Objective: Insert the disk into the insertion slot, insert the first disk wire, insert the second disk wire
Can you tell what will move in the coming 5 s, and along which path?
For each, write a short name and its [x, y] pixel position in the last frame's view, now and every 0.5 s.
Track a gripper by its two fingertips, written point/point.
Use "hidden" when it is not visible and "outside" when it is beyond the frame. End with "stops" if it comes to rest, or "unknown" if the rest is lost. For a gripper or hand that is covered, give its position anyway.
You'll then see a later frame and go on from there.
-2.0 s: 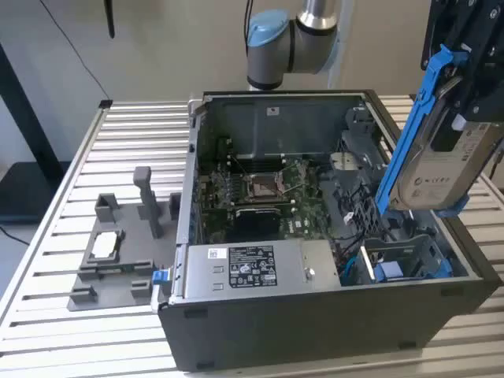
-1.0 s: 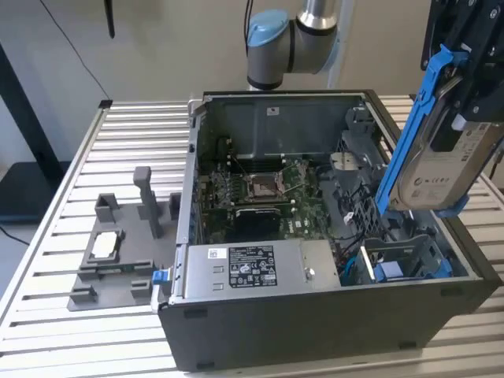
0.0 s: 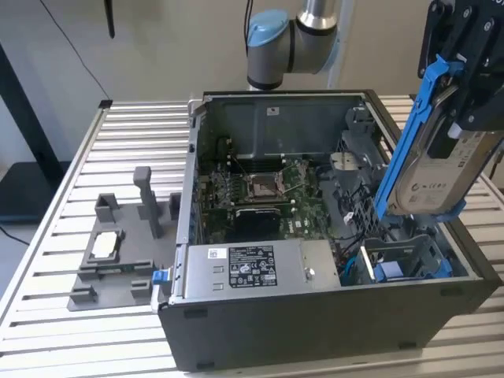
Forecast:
hard disk in blue caddy: [445, 151] [442, 159] [439, 166] [437, 171] [435, 177] [433, 182] [431, 188] [429, 192] [427, 197] [425, 201] [423, 206]
black two-finger gripper: [438, 157]/[432, 146] [435, 164]/[430, 153] [433, 171]/[427, 161] [432, 177]/[426, 166] [430, 182]/[425, 171] [429, 188]/[423, 177] [427, 193]/[422, 182] [426, 198]/[420, 187] [424, 202]/[418, 191] [422, 207]/[416, 196] [420, 211]/[414, 200]

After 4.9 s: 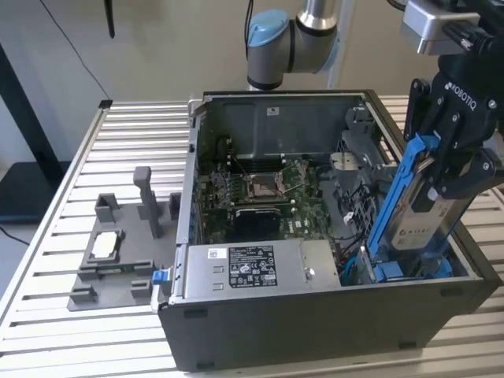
hard disk in blue caddy: [424, 205] [421, 209] [419, 214] [416, 217] [414, 219] [413, 221] [409, 230] [394, 267] [389, 283] stops
black two-finger gripper: [421, 210]/[415, 199] [418, 215]/[412, 204] [415, 220]/[409, 209] [411, 222]/[406, 211] [409, 224]/[404, 213] [408, 225]/[402, 214] [407, 226]/[401, 213] [408, 227]/[397, 203] stops

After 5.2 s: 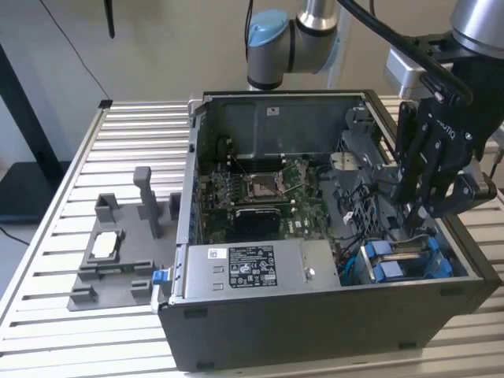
black two-finger gripper: [411, 227]/[398, 201] [415, 224]/[402, 199] [420, 221]/[408, 196] [425, 217]/[414, 195] [425, 215]/[413, 192] [425, 212]/[413, 190] [424, 209]/[412, 188] [424, 206]/[411, 186] [422, 205]/[412, 188] [419, 202]/[414, 195] [418, 201]/[415, 196]

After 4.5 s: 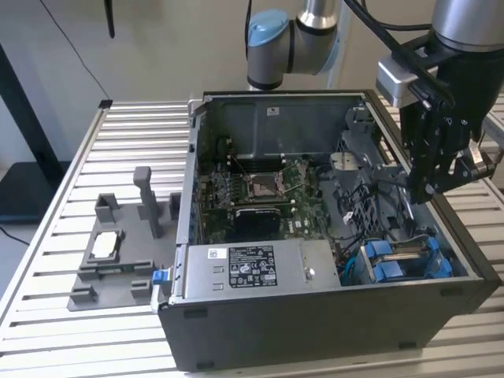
black two-finger gripper: [419, 202]/[414, 195] [418, 201]/[415, 196] [417, 202]/[415, 198] [416, 204]/[414, 200] [416, 206]/[413, 202] [415, 209]/[412, 205] [414, 215]/[411, 211] [413, 221]/[410, 217] [412, 227]/[409, 223] [412, 230]/[409, 226] [412, 233]/[410, 229]

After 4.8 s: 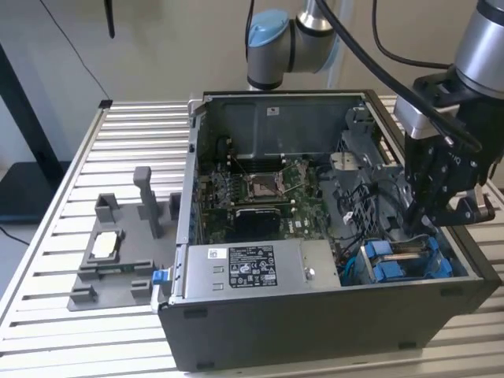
black two-finger gripper: [412, 232]/[409, 228] [413, 234]/[411, 231] [415, 237]/[412, 233] [416, 239]/[414, 235] [418, 241]/[415, 237] stops

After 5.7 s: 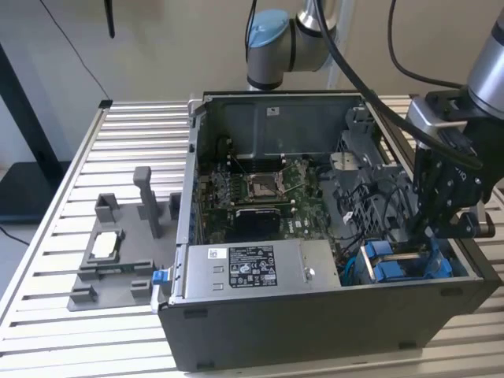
black two-finger gripper: [416, 243]/[413, 239] [415, 244]/[413, 241] [414, 246]/[412, 242] [413, 246]/[411, 243] [416, 244]/[413, 240] [418, 241]/[416, 237] [421, 239]/[418, 235] [423, 236]/[421, 232] [430, 226]/[428, 222] [435, 220]/[432, 216] [435, 220]/[432, 216]

